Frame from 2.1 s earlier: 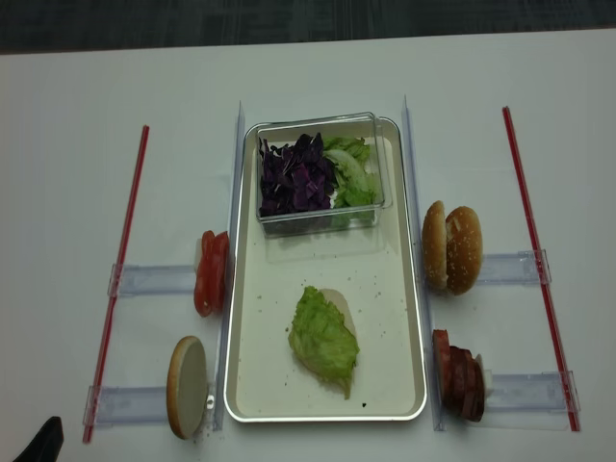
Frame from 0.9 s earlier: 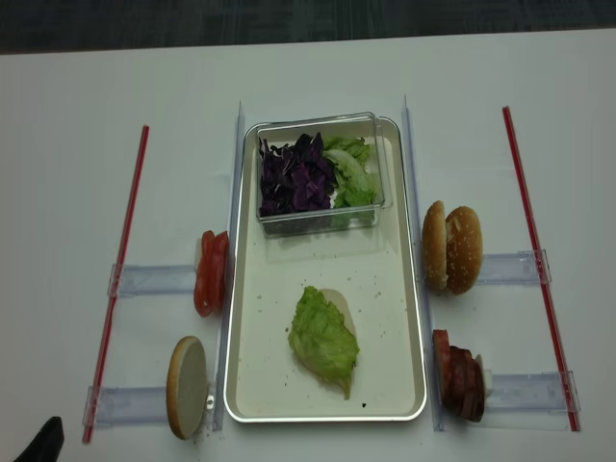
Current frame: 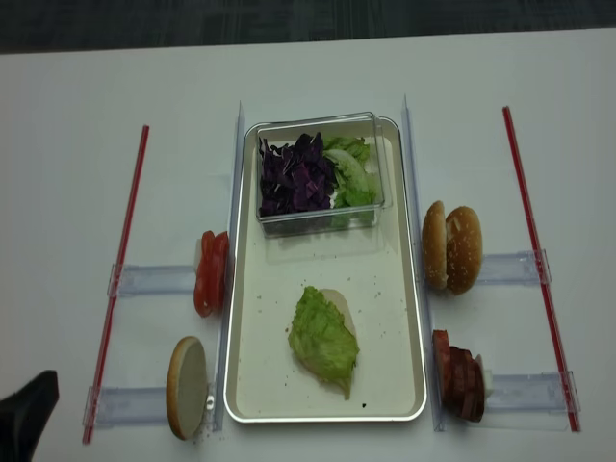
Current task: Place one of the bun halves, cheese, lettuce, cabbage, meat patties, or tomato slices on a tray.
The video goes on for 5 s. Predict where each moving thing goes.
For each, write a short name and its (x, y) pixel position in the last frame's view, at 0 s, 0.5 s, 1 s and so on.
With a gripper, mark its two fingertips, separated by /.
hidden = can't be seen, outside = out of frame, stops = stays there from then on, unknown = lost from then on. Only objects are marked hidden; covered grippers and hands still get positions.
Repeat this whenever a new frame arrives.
black robot gripper: (56, 387)/(53, 372) (93, 280)/(94, 252) (123, 198)/(134, 195) (90, 229)/(161, 228) (97, 220)/(167, 221) (101, 222)/(170, 222) (137, 236)/(206, 243) (174, 249)/(242, 263) (187, 256)/(256, 269) (191, 260)/(255, 269) (198, 265)/(250, 272)

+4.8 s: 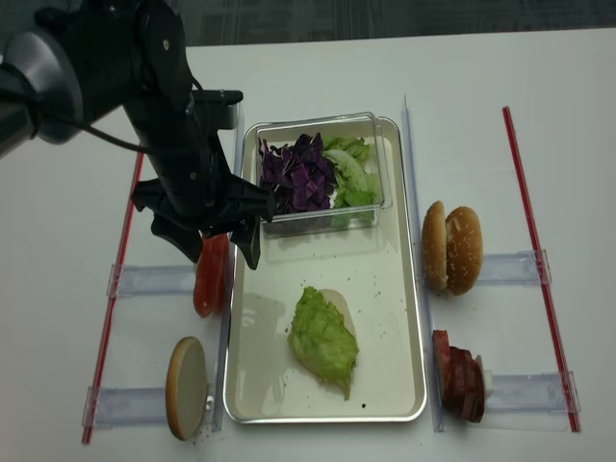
black robot gripper: (195, 262)/(253, 269) (202, 270)/(246, 277) (202, 264)/(244, 270) (203, 264)/(243, 271) (205, 274)/(243, 281) (206, 281)/(239, 288) (211, 265)/(239, 272) (211, 264)/(234, 270) (211, 267)/(228, 271) (211, 270)/(222, 272) (212, 270)/(221, 272)

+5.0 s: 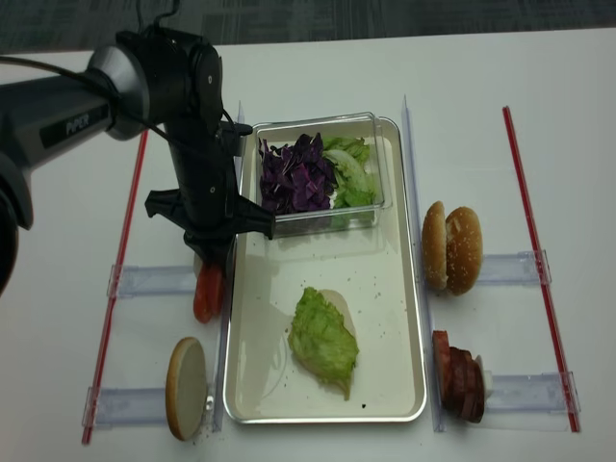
pair of red tomato slices: (210, 281) (210, 280) (209, 275) (212, 261) (219, 244) (249, 261) (284, 300) (308, 326) (317, 319) (326, 300) (323, 303)
black robot gripper: (212, 270)/(221, 272) (212, 270)/(221, 272) (212, 253)/(222, 255) (214, 233)/(224, 236) (219, 228)/(229, 230) (249, 250)/(259, 254) (287, 291)/(297, 297) (312, 319)/(321, 325) (319, 312)/(328, 318) (325, 291)/(333, 297) (322, 295)/(329, 301)

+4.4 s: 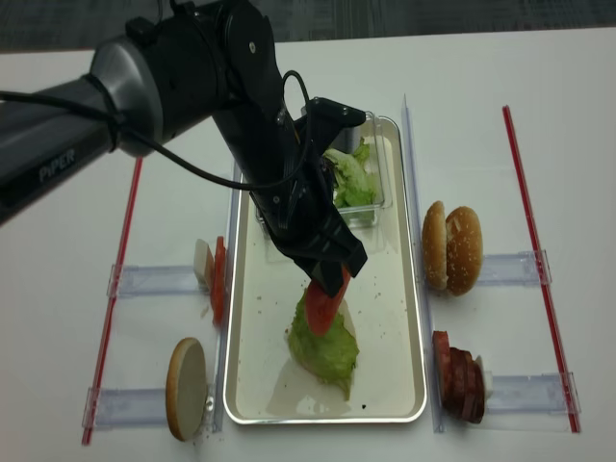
pair of red tomato slices: (326, 299) (324, 302) (321, 306) (320, 310) (324, 317) (329, 324) (328, 327) (324, 327) (326, 327) stops
black robot gripper: (325, 291)/(333, 296) (322, 294)/(329, 301) (319, 298)/(325, 305) (318, 303)/(323, 311) (322, 311)/(327, 319) (326, 318)/(331, 326) (325, 320)/(330, 329) (321, 320)/(326, 328) (323, 320)/(328, 328) (326, 320)/(330, 328) (326, 320)/(333, 330)

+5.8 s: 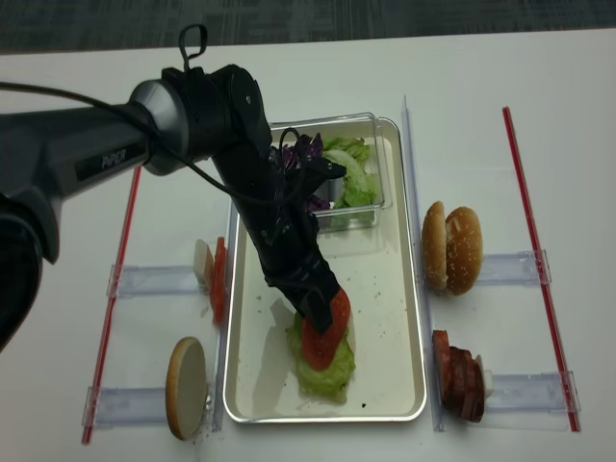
black robot gripper: (314, 317)/(322, 333) (305, 301)/(315, 317) (297, 286)/(307, 302) (280, 277)/(292, 294) (256, 260)/(272, 278) (239, 230)/(256, 249) (227, 198)/(245, 218) (188, 188)/(209, 202) (149, 177)/(172, 186) (115, 145)/(140, 152) (78, 109)/(107, 115)

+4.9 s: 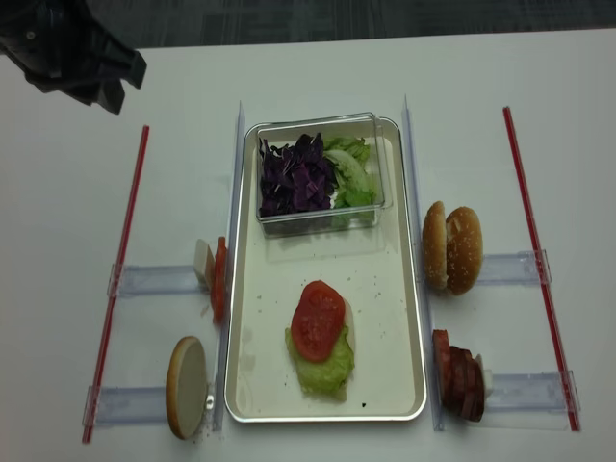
black robot gripper: (90, 105)/(116, 114) (21, 129)/(60, 120) outside outside outside (51, 434)/(8, 420) (52, 433)/(8, 419) (53, 432)/(10, 419) (55, 422)/(12, 409) (56, 414)/(14, 402) (55, 413)/(11, 401)

